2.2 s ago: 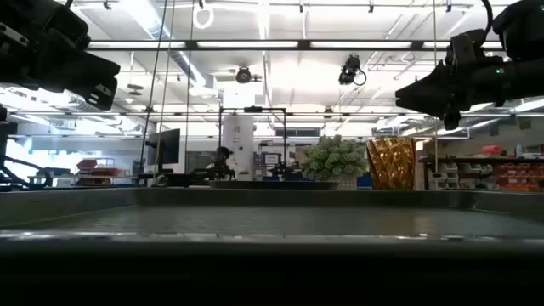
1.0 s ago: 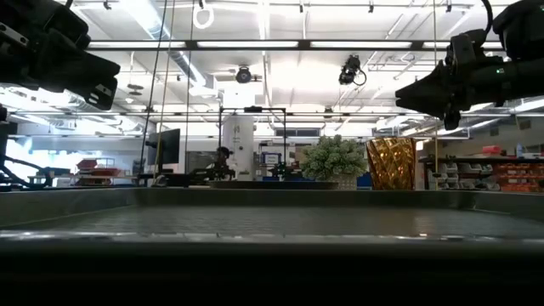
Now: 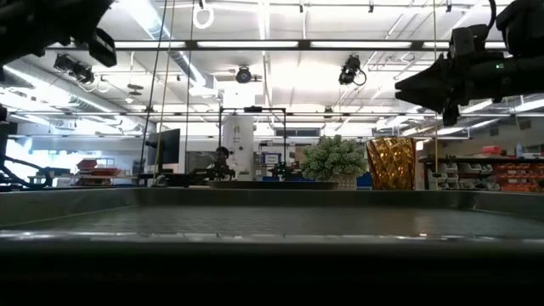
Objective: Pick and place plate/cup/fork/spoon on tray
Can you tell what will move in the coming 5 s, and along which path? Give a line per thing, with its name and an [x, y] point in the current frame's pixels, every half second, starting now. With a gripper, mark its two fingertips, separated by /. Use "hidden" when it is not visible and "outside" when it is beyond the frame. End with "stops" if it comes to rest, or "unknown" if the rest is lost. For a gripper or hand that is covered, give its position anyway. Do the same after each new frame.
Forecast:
robot's left gripper: outside outside [145, 35]/[141, 26] [147, 44]/[143, 30] [157, 61]/[155, 52] [182, 51]/[182, 40] [211, 56]/[212, 43] [231, 78]/[232, 68] [261, 82]/[262, 74] [303, 86]/[304, 78] [343, 99]/[347, 94]
robot's right gripper: [393, 86]/[394, 95] [394, 74]/[393, 83] [391, 56]/[391, 66] [391, 45]/[391, 55] [386, 47]/[387, 57] [381, 33]/[382, 42] [381, 34]/[381, 45] [372, 41]/[372, 51] [372, 39]/[372, 49] [372, 40]/[372, 50] [381, 52]/[383, 60]

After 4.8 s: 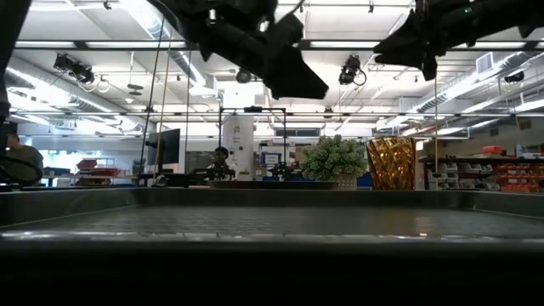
amber textured cup: [392, 166] [392, 166] [392, 166] [392, 166] [392, 166] [391, 166] [390, 166] [388, 166] [381, 162] [372, 139] [364, 119]
robot's left gripper: [327, 96]/[330, 89] [355, 106]/[360, 103] [371, 120]/[374, 120] [384, 124]/[388, 125] [382, 133]/[384, 135] [382, 127]/[382, 131] [380, 141]/[378, 148] [379, 142]/[377, 148] [377, 146]/[377, 147] [373, 118]/[373, 119] [364, 87]/[364, 87]
robot's right gripper: [373, 51]/[375, 60] [389, 49]/[392, 58] [396, 36]/[398, 45] outside/[416, 1] [419, 4]/[416, 16] [419, 3]/[415, 14] [419, 1]/[416, 13] [419, 1]/[416, 13] [419, 1]/[416, 13] outside/[417, 8] outside

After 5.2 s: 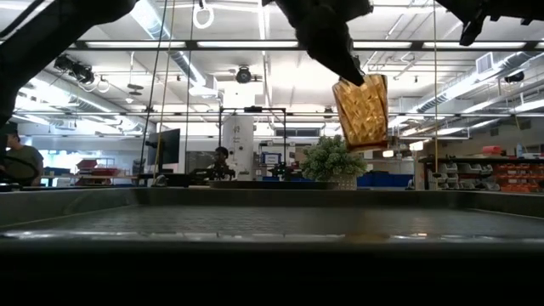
amber textured cup: [362, 113] [365, 102] [370, 95] [366, 94] [349, 92] [352, 82] [388, 72] [428, 91] [430, 124] [428, 141] [428, 153]
robot's left gripper: [361, 83]/[361, 82] [363, 63]/[362, 63] [367, 51]/[366, 50] [361, 49]/[360, 48] [339, 48]/[338, 47] [340, 38]/[339, 36] [371, 13]/[370, 11] [423, 51]/[423, 49] [428, 83]/[429, 82] [433, 98]/[433, 97] [430, 113]/[431, 112]
robot's right gripper: outside outside/[433, 9] outside/[433, 9] outside/[433, 9] outside/[433, 8] outside/[433, 8] outside/[434, 6] outside/[433, 10] outside/[432, 9] outside/[433, 4] outside/[433, 3]

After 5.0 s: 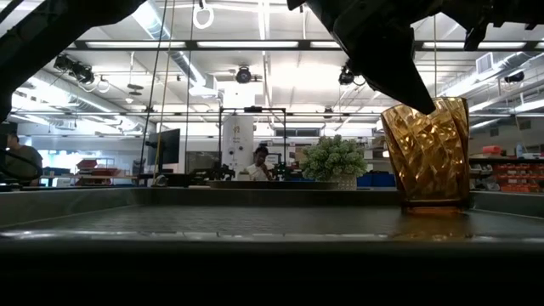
robot's left gripper: [430, 113]/[430, 112] [435, 116]/[435, 112] [439, 99]/[439, 93] [388, 32]/[386, 20] [312, 12]/[307, 4] [280, 15]/[273, 9] [247, 34]/[241, 28] [227, 48]/[223, 43] [213, 75]/[212, 69] [201, 113]/[203, 106] [201, 120]/[204, 111]
robot's right gripper: outside/[433, 3] outside/[433, 4] outside/[433, 5] outside/[433, 5] outside/[432, 8] outside/[432, 8] outside/[432, 8] [426, 7]/[423, 20] [390, 34]/[390, 45] [363, 70]/[365, 80] [340, 88]/[344, 96]

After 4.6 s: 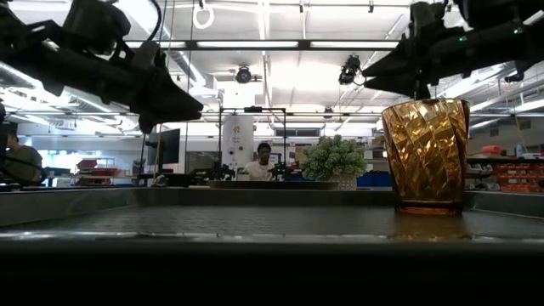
robot's left gripper: [202, 115]/[203, 107] [201, 120]/[204, 110] [200, 128]/[204, 117] [206, 131]/[209, 125] [224, 136]/[224, 135] [223, 154]/[221, 155] [221, 155]/[223, 152] [212, 157]/[218, 152] [216, 153]/[220, 150] [221, 164]/[216, 165] [222, 180]/[210, 186]
robot's right gripper: [360, 76]/[362, 86] [337, 96]/[341, 102] [336, 116]/[341, 122] [332, 109]/[336, 115] [332, 109]/[336, 114] [332, 109]/[336, 114] [331, 108]/[336, 114] [328, 100]/[332, 106] [327, 92]/[330, 99] stops

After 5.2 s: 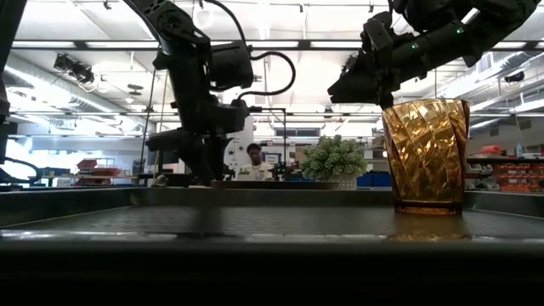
dark round plate: [274, 189] [274, 189] [267, 189] [259, 168] [259, 149] [258, 143] [260, 162] [267, 196] [272, 194] stops
robot's left gripper: [221, 182]/[210, 187] [219, 192]/[212, 195] [214, 193]/[213, 194] [206, 159]/[205, 160] [176, 146]/[175, 147] [148, 142]/[146, 143] [124, 160]/[122, 160] [116, 197]/[110, 199] [120, 193]/[94, 201] [138, 181]/[87, 200] [160, 153]/[119, 167]
robot's right gripper: [327, 92]/[330, 99] [326, 90]/[329, 97] [326, 88]/[329, 95] [335, 85]/[339, 92] [344, 66]/[347, 73] [344, 65]/[346, 73] [343, 61]/[345, 69] [343, 57]/[344, 65] stops

